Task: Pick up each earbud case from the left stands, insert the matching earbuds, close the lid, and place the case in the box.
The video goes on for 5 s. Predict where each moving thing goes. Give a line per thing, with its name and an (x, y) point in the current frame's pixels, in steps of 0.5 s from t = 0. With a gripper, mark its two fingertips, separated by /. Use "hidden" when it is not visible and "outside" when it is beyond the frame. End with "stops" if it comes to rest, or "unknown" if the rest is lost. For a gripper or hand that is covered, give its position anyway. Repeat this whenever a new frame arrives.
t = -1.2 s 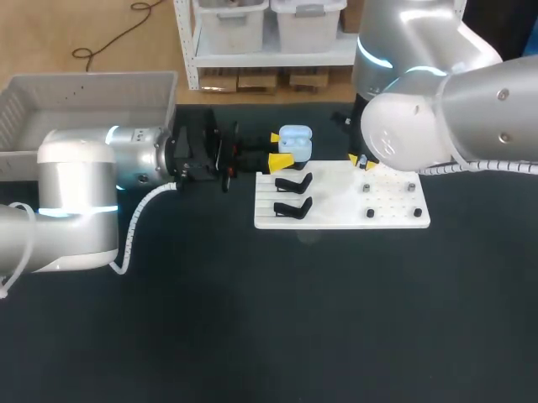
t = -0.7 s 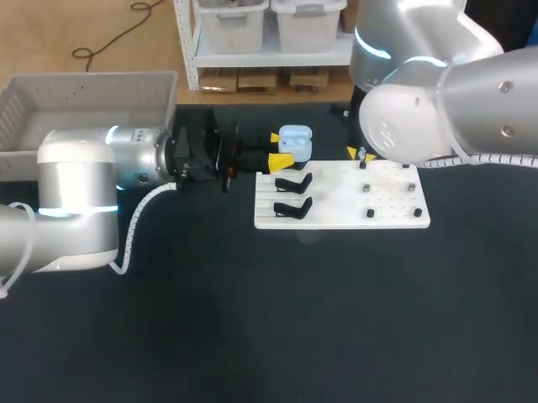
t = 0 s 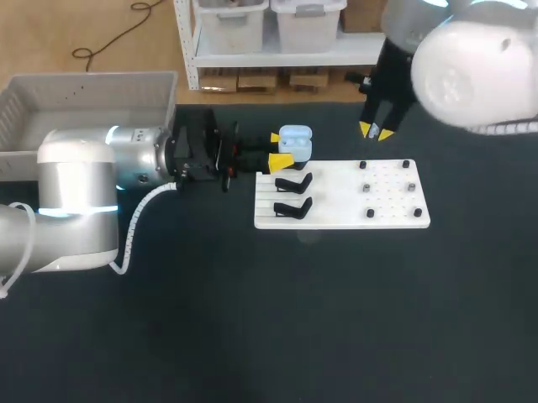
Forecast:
light blue earbud: (373, 131) (351, 114) (329, 113) (312, 111) (302, 122) (296, 132) (291, 137) (292, 138) (292, 138) (290, 140) (289, 142)
robot's right gripper: (370, 135)/(379, 138) (347, 119)/(357, 120) (326, 117)/(336, 118) (314, 114)/(324, 113) (296, 126)/(305, 123) (297, 135)/(306, 133) (289, 139)/(298, 136) (291, 141)/(300, 139) stops

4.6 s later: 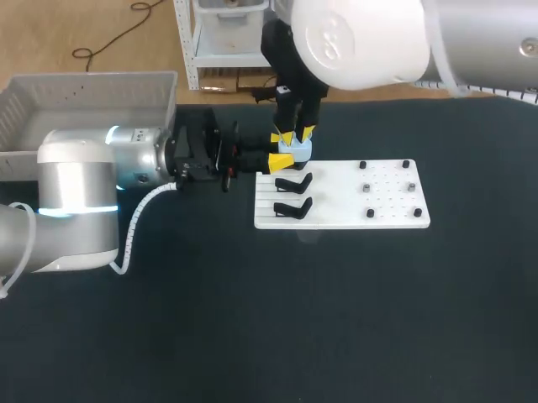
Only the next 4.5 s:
light blue earbud case: (295, 144) (296, 144) (296, 144) (295, 144) (295, 144) (295, 145) (295, 146) (292, 144) (277, 123) (263, 103)
robot's left gripper: (293, 145)/(292, 156) (293, 145)/(292, 156) (293, 146)/(292, 156) (293, 145)/(292, 156) (293, 145)/(292, 156) (293, 145)/(292, 156) (293, 145)/(292, 156) (293, 145)/(292, 156) (292, 144)/(292, 155) (270, 109)/(272, 120)
robot's right gripper: (290, 142)/(299, 140) (289, 144)/(298, 141) (278, 144)/(302, 137) (280, 109)/(335, 105) (293, 110)/(346, 115) (297, 124)/(351, 128) (298, 131)/(352, 135) (299, 110)/(353, 113) (329, 101)/(385, 101) (339, 115)/(396, 114)

